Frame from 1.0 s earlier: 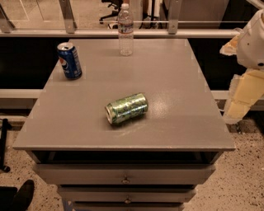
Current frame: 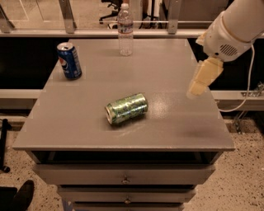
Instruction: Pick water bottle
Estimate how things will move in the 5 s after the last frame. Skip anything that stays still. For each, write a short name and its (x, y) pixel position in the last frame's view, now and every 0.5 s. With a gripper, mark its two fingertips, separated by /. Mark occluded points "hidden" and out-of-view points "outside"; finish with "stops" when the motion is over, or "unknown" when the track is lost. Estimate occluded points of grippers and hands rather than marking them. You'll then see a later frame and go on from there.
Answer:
clear plastic water bottle: (126, 30) (126, 30) (126, 30) (126, 30) (126, 30) (126, 30) (126, 30) (126, 30) (126, 30) (126, 28) (125, 25)
robot gripper: (190, 96)/(196, 42) (174, 83)/(186, 35) (166, 76)/(181, 30) (153, 67)/(171, 29) (139, 57)/(160, 26) (127, 48)/(149, 24) (118, 42)/(141, 22) (113, 36)/(133, 21) (112, 35)/(129, 21) (115, 31)/(125, 22) (118, 27)/(120, 23)

